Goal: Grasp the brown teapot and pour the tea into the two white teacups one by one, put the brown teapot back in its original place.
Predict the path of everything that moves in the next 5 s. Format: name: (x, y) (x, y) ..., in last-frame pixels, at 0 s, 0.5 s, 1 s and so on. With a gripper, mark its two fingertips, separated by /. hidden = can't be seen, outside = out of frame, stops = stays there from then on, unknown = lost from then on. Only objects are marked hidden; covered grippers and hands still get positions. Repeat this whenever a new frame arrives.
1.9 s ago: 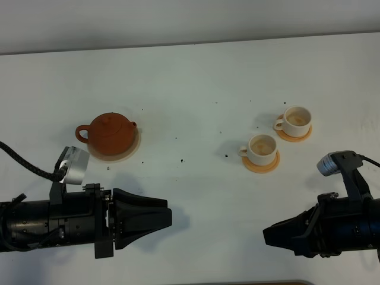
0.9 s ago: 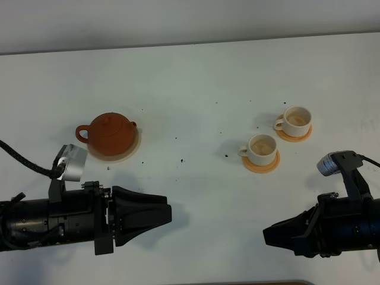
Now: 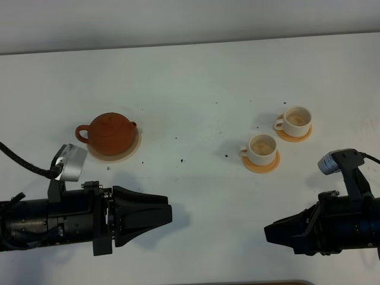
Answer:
left gripper: (172, 214)/(167, 204) (174, 185)/(171, 178) (170, 156)/(171, 150) (142, 134)/(144, 129) (118, 126)/(117, 115) (114, 125)/(111, 112) (114, 125)/(111, 112) (114, 125)/(111, 112) (114, 124)/(111, 111) (113, 123)/(111, 110) (97, 102)/(102, 92)
right gripper: (267, 237)/(265, 229) (265, 231)/(264, 222) (273, 208)/(272, 200) (287, 175)/(286, 162) (328, 161)/(325, 151) outside outside outside outside outside outside

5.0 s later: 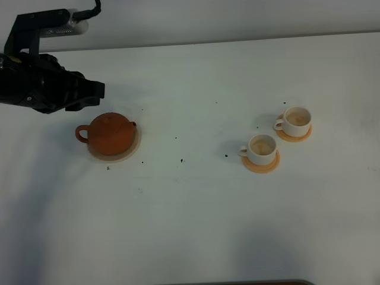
left gripper: (97, 102)/(102, 92) (96, 84)/(105, 78) (102, 84)/(110, 83) (96, 87)/(105, 90) (80, 84)/(93, 89) (69, 88)/(85, 94) (69, 105)/(84, 110) (67, 120)/(82, 124) (66, 131)/(81, 134) (66, 145)/(81, 147) (70, 154)/(84, 155)

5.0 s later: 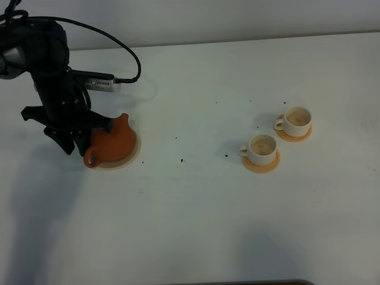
brown teapot: (112, 141) (121, 138) (126, 136) stops
beige round saucer: (113, 147) (120, 145) (126, 143) stops
left gripper: (69, 153)/(83, 155) (84, 160)/(98, 161) (98, 162)/(112, 162) (93, 155)/(107, 156) (106, 148)/(121, 147) (116, 145)/(131, 144) (108, 152)/(124, 151) (103, 159)/(119, 158) (105, 160)/(121, 159) (108, 158)/(124, 156) (111, 159)/(127, 157)

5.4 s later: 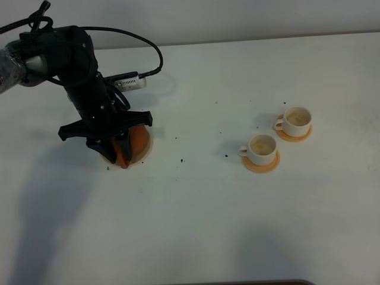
brown teapot: (125, 137) (125, 137) (125, 137) (125, 137) (125, 136) (122, 128) (119, 119) (132, 90) (158, 72) (188, 58) (214, 55)
left gripper: (113, 162)/(129, 160) (110, 157)/(127, 155) (110, 156)/(125, 155) (114, 157)/(124, 156) (114, 156)/(123, 155) (108, 146)/(117, 146) (102, 135)/(110, 136) (111, 108)/(117, 109) (137, 87)/(142, 85) (168, 66)/(170, 62) (192, 59)/(194, 54)

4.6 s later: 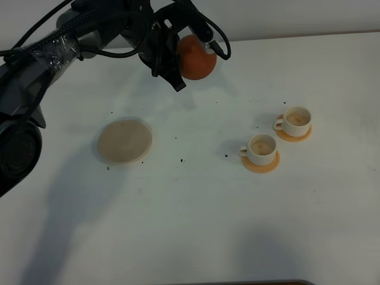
brown teapot: (194, 58) (219, 55) (243, 74) (260, 85) (267, 87) (267, 83) (272, 87) (276, 88) (279, 84) (284, 80) (290, 77)
left gripper: (174, 64)/(176, 59) (197, 57)/(198, 53) (221, 75)/(221, 69) (237, 83)/(238, 77) (245, 83)/(246, 77) (246, 78)/(248, 73) (252, 80)/(254, 74) (257, 79)/(260, 74) (260, 73)/(264, 69) (266, 69)/(270, 65) (272, 65)/(276, 61)

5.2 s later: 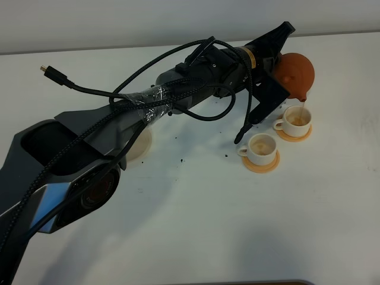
brown teapot: (292, 75) (294, 78) (295, 77) (295, 75) (294, 75) (294, 74) (295, 71) (295, 70) (295, 69) (296, 68) (292, 79)
left gripper: (274, 64)/(278, 60) (276, 66)/(280, 62) (277, 65)/(281, 61) (278, 63)/(282, 59) (277, 62)/(282, 59) (277, 61)/(282, 58) (278, 59)/(283, 55) (279, 58)/(283, 54) (279, 57)/(284, 53) (279, 56)/(284, 52) (275, 66)/(279, 62)

